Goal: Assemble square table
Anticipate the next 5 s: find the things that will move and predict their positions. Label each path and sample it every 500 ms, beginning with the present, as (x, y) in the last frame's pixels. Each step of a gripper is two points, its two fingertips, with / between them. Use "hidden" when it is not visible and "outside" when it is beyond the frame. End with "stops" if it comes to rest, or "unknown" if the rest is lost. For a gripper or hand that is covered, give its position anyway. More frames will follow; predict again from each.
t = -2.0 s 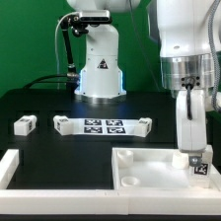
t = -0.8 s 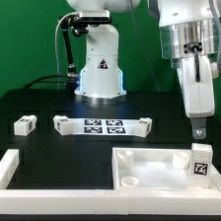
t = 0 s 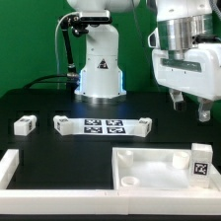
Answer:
white table leg: (143, 127) (143, 127) (143, 127) (143, 127) (143, 127) (143, 127) (143, 127) (143, 127) (142, 127) (138, 127) (137, 120)
gripper: (182, 111)/(202, 119) (168, 117)/(198, 120) (146, 120)/(176, 122) (134, 117)/(160, 118) (134, 117)/(159, 120) (130, 120)/(155, 123) (128, 122)/(152, 124) (128, 123)/(151, 125) (132, 124)/(151, 127) (136, 125)/(146, 126) (132, 118)/(143, 118)

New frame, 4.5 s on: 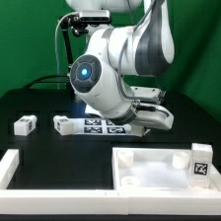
white table leg: (138, 127) (137, 120) (136, 112) (136, 95) (135, 99) (136, 98) (136, 103) (136, 109) (133, 136) (132, 153) (131, 158)
gripper: (136, 125)/(146, 126) (132, 118)/(143, 118) (133, 106)/(145, 106) (131, 92)/(146, 90) (125, 98)/(140, 97) (128, 92)/(145, 91) (127, 100)/(146, 99) (127, 101)/(147, 101) (125, 128)/(143, 129) (124, 143)/(142, 144) (124, 154)/(141, 155)

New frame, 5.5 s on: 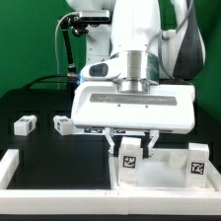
white table leg: (130, 162) (130, 162) (130, 162) (130, 162) (131, 162) (133, 163) (135, 164) stops
white square tabletop: (160, 171) (160, 171) (160, 171) (160, 171) (161, 171) (163, 171) (165, 172) stops
white table leg: (198, 166) (198, 166) (198, 166) (198, 166) (199, 166) (202, 165) stops
gripper: (119, 156)/(142, 158) (110, 156)/(150, 158) (108, 151)/(149, 152) (115, 155)/(155, 154) (124, 161)/(148, 162) (126, 161)/(140, 164) (137, 162)/(140, 169) (132, 159)/(150, 169) (121, 160)/(158, 167) (121, 161)/(153, 165) (127, 162)/(139, 167)

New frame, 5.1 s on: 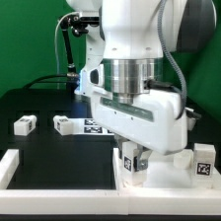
gripper: (129, 161)/(138, 167) (134, 161)/(137, 168) (126, 154)/(156, 163) (114, 164)/(156, 164) (113, 168)/(153, 166) (124, 167)/(151, 167) (126, 166)/(143, 168) (134, 165)/(139, 171) (130, 161)/(143, 169) (118, 156)/(151, 161) (116, 159)/(157, 158)

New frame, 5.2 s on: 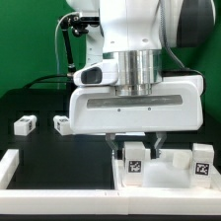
white table leg: (134, 165) (133, 165) (135, 166) (135, 166) (135, 166) (135, 165) (133, 165) (129, 165) (130, 166) (133, 165) (133, 165)
white table leg: (202, 166) (204, 166) (204, 166) (204, 166) (204, 166) (204, 166) (202, 162) (198, 163) (200, 167) (203, 167) (203, 166)
gripper: (121, 159)/(151, 158) (125, 158)/(141, 161) (133, 157)/(137, 164) (125, 161)/(146, 168) (117, 162)/(152, 167) (123, 161)/(156, 163) (127, 162)/(141, 165) (132, 161)/(136, 168) (132, 161)/(130, 169) (138, 160)/(132, 172) (169, 124)/(167, 137)

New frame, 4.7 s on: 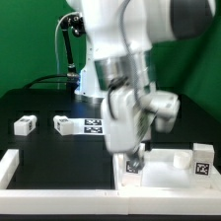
white table leg: (133, 165) (133, 165) (133, 165) (133, 165) (133, 165) (133, 165) (133, 165) (132, 164) (131, 160) (131, 159) (119, 159)
white square tabletop: (165, 172) (165, 172) (165, 172) (165, 172) (165, 172) (165, 172) (165, 172) (164, 170) (162, 167) (161, 166) (140, 166)
white table leg: (203, 166) (203, 166) (203, 166) (203, 166) (203, 166) (203, 166) (203, 166) (201, 165) (198, 161) (197, 160) (181, 156)
gripper: (147, 150)/(140, 165) (169, 124)/(168, 138) (170, 125)/(170, 139) (168, 120)/(171, 134) (161, 126)/(163, 138) (141, 136)/(144, 145) (141, 146)/(144, 158) (142, 148)/(145, 158) (143, 153)/(143, 154) (143, 153)/(143, 154) (116, 153)/(117, 154)

